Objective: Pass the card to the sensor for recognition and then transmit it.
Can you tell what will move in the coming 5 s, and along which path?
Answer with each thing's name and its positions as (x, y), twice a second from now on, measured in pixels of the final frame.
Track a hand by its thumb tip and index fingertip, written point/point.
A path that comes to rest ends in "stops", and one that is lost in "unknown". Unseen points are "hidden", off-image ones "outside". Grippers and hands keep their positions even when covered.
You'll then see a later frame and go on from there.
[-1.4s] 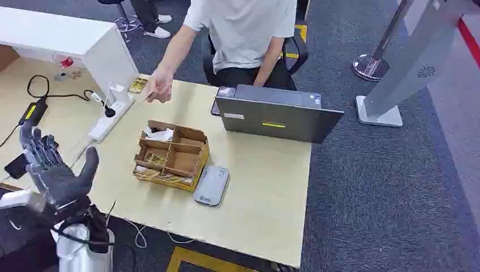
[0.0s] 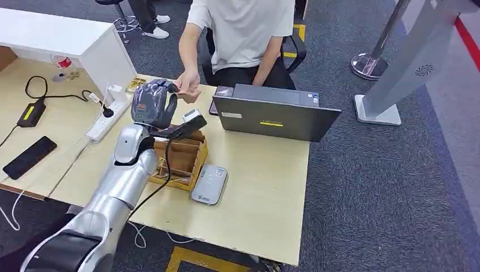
pale printed card: (180, 93) (199, 117) (218, 141) (231, 162) (219, 174) (225, 163) (211, 100) (195, 70) (198, 77) hidden (180, 97)
five-fingered robot hand: (175, 95)/(177, 89) (194, 119)/(198, 111) (213, 143)/(218, 133) (227, 163)/(233, 152) (215, 174)/(221, 163) (219, 165)/(224, 155) (201, 103)/(203, 93) (184, 69)/(185, 53) (188, 86)/(187, 39) (200, 127)/(200, 80) (180, 179)/(191, 140)
person's hand (left in image): (182, 91)/(185, 97) (192, 88)/(195, 95) (202, 85)/(206, 94) (209, 83)/(215, 92) (209, 83)/(215, 92) (210, 83)/(215, 92) (206, 88)/(202, 97) (210, 79)/(199, 90) (200, 78)/(206, 81) (190, 90)/(178, 93) (187, 95)/(175, 98)

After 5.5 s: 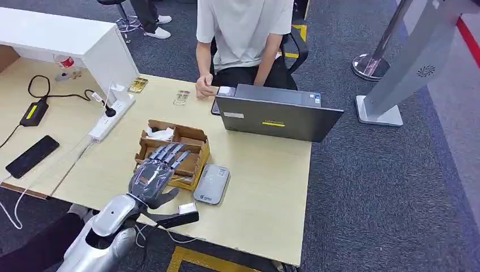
five-fingered robot hand: (177, 191)/(188, 152) (173, 189)/(183, 150) (168, 188)/(178, 149) (166, 189)/(175, 152) (165, 189)/(172, 158) (164, 182)/(168, 164) (163, 175)/(166, 164) (165, 161)/(168, 149) (177, 165)/(179, 131) (168, 194)/(178, 157) (167, 189)/(178, 152)

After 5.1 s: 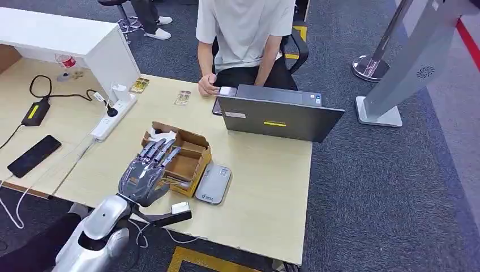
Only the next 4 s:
tan printed card: (170, 182) (170, 182) (171, 181) (172, 180) (173, 179) (173, 176) (173, 168) (171, 110) (169, 56)
five-fingered robot hand: (167, 186)/(179, 150) (177, 186)/(187, 153) (175, 183)/(181, 159) (172, 180)/(176, 166) (173, 179)/(176, 167) (171, 175)/(174, 162) (168, 170)/(172, 159) (166, 114)/(167, 101) (164, 60)/(164, 45)
person's hand (left in image): (213, 81)/(217, 92) (212, 81)/(217, 92) (213, 81)/(217, 92) (213, 81)/(217, 92) (213, 81)/(217, 92) (214, 81)/(217, 92) (210, 82)/(214, 92) (191, 77)/(193, 92) (173, 70)/(174, 92)

